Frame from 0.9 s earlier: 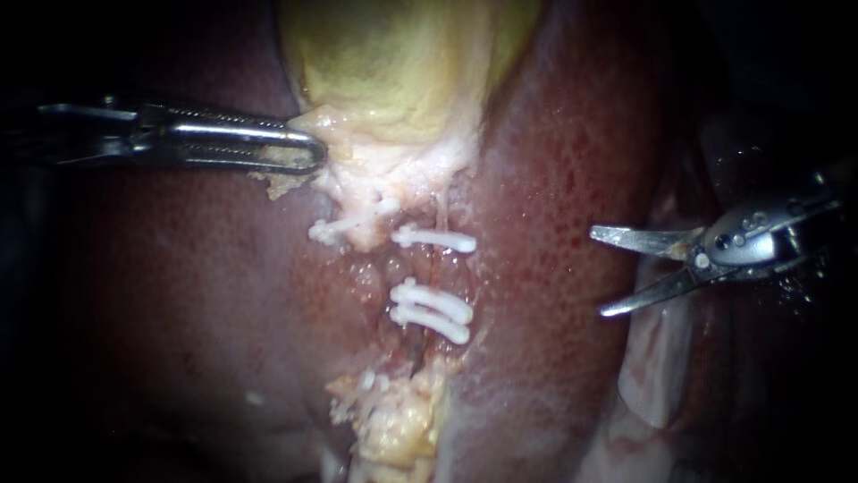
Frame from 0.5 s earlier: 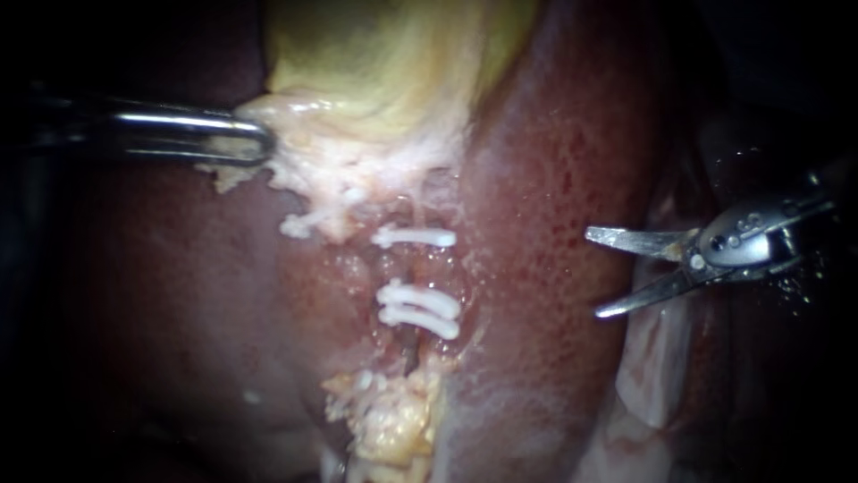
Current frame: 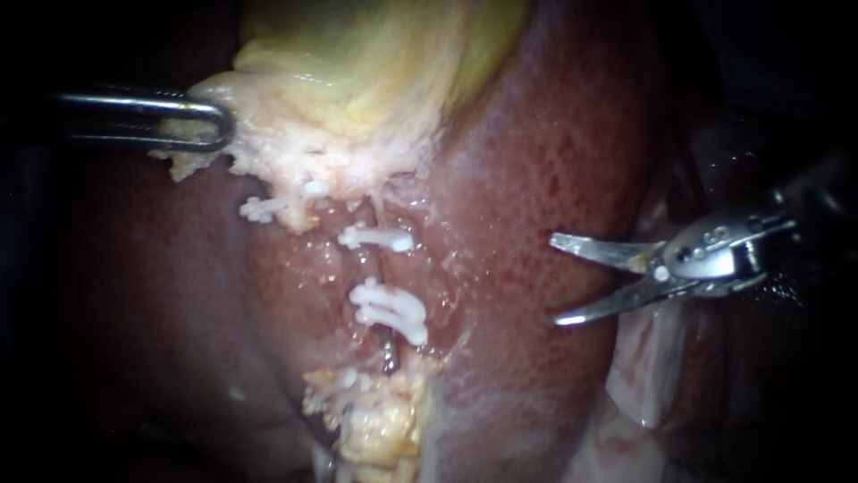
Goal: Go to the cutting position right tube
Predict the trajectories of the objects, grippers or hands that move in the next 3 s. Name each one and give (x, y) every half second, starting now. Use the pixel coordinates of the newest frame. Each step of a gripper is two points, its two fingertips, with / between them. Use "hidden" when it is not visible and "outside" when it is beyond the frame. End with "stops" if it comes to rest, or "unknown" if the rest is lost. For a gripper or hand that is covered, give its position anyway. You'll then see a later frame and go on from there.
left gripper: (231, 123)/(227, 133) (238, 126)/(234, 135) (242, 126)/(238, 136) (245, 127)/(241, 137) (249, 129)/(245, 138) stops
right gripper: (551, 239)/(555, 321) (443, 237)/(435, 306) (388, 247)/(371, 304) (383, 253)/(365, 310) (365, 262)/(354, 321) (315, 267)/(320, 330) (303, 278)/(314, 341)

